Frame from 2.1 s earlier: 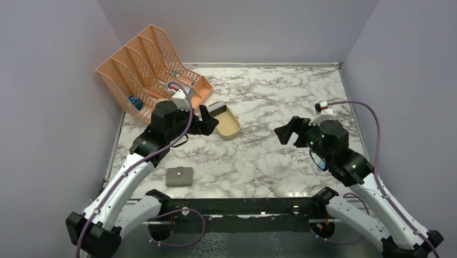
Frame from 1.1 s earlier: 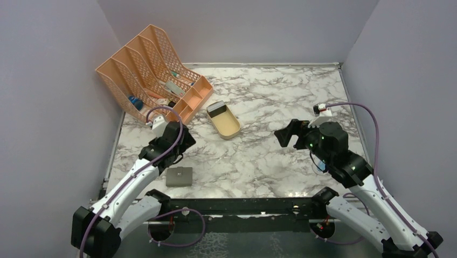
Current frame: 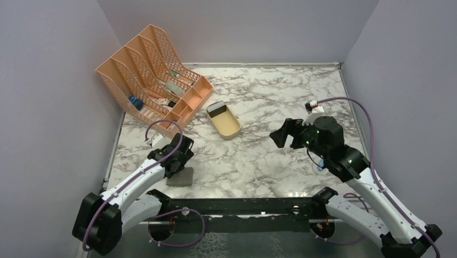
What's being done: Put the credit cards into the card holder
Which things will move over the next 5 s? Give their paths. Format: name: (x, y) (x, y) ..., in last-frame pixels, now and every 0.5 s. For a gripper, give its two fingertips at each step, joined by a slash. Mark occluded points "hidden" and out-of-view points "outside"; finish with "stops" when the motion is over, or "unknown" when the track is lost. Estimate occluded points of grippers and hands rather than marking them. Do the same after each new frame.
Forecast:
grey card holder with blue lining: (180, 177) (188, 177) (191, 177) (195, 176) (206, 175) (215, 175) (222, 175) (230, 175) (237, 170) stops
robot's left gripper: (174, 169)/(188, 155) (199, 159)/(214, 147) (181, 164)/(196, 153) (182, 171)/(187, 168) (209, 163)/(212, 161) (198, 169)/(204, 165) (198, 176)/(201, 174) (216, 175)/(218, 173) (223, 177)/(228, 173) (222, 175)/(227, 172) (226, 174)/(228, 173)
robot's right gripper: (271, 133)/(290, 132) (266, 140)/(282, 139) (263, 144)/(277, 143) (263, 144)/(276, 144) (261, 150)/(272, 151) (240, 170)/(248, 171) (216, 176)/(223, 177) (224, 169)/(229, 169) (234, 161)/(240, 160) (238, 165)/(244, 164) (236, 167)/(242, 166)

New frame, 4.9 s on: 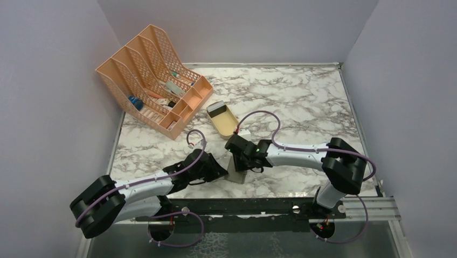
robot's left gripper: (226, 173)/(227, 172) (228, 175)/(228, 174) (228, 174)/(228, 174) (226, 176)/(227, 176) (218, 167)/(228, 163) (213, 163)/(226, 160) (223, 168)/(233, 165) (230, 168)/(240, 164) (232, 166)/(240, 164) (237, 164)/(238, 164) (235, 165)/(235, 165)
robot's right gripper: (236, 167)/(242, 166) (236, 169)/(242, 167) (238, 168)/(243, 167) (242, 166)/(243, 166) (234, 157)/(235, 157) (235, 157)/(236, 156) (246, 156)/(247, 156) (247, 156)/(248, 156) (247, 156)/(247, 156) (248, 158)/(249, 158) (243, 159)/(251, 158)

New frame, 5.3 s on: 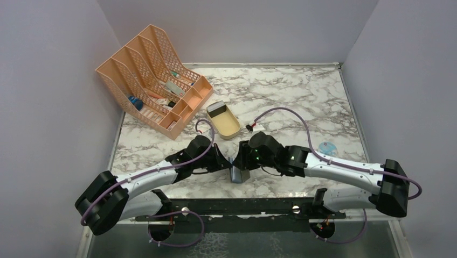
robot's right gripper: (233, 163)/(240, 162) (237, 174)/(244, 172) (233, 175)/(244, 172) (231, 176)/(242, 173) (237, 173)/(243, 172) (244, 169)/(252, 168) (255, 169)/(262, 168) (235, 167)/(242, 166) (230, 173)/(240, 170) stops

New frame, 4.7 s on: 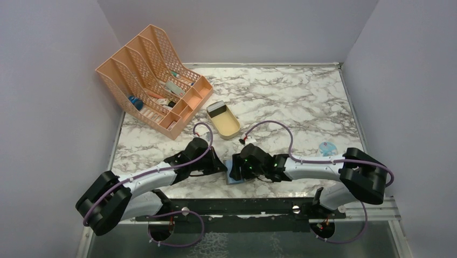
robot's left gripper: (227, 169)/(227, 169) (226, 169)/(226, 169) (221, 167)/(229, 164) (225, 163)/(234, 159) (226, 160)/(235, 156) (229, 159)/(237, 154) (229, 159)/(237, 154) (233, 159)/(240, 154) (240, 162)/(245, 159) (244, 161)/(249, 157) (241, 165)/(247, 160)

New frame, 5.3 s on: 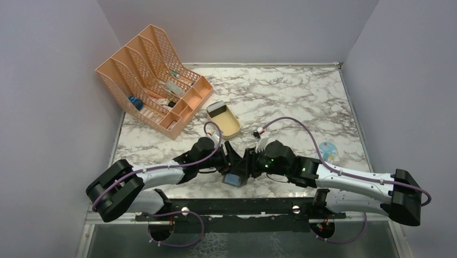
robot's left gripper: (242, 169)/(248, 164) (247, 172)/(254, 167) (247, 173)/(254, 169) (247, 170)/(253, 166) (247, 168)/(253, 165) (248, 166)/(254, 163) (246, 164)/(252, 160) (232, 154)/(238, 151) (235, 156)/(236, 156) (239, 157)/(240, 156) (240, 157)/(241, 157)
robot's right gripper: (232, 170)/(237, 168) (239, 172)/(245, 171) (249, 176)/(256, 177) (244, 173)/(249, 173) (240, 173)/(251, 172) (239, 175)/(250, 176) (248, 175)/(251, 175) (243, 170)/(245, 170) (240, 167)/(244, 167) (240, 161)/(248, 160) (229, 167)/(236, 166)

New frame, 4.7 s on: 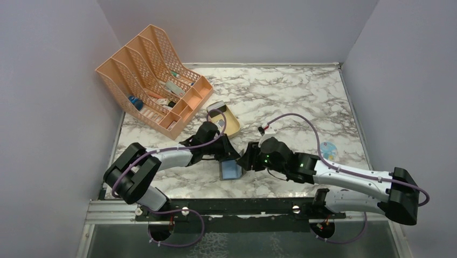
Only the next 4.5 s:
robot's left gripper: (239, 157)/(241, 157) (240, 157)/(242, 157) (236, 160)/(238, 159) (229, 164)/(230, 163) (223, 161)/(227, 160) (207, 114)/(215, 112) (215, 96)/(224, 99) (214, 99)/(220, 104) (214, 101)/(219, 106) (216, 105)/(220, 111)
robot's right gripper: (238, 161)/(245, 160) (229, 168)/(236, 167) (236, 166)/(245, 165) (237, 168)/(248, 167) stops

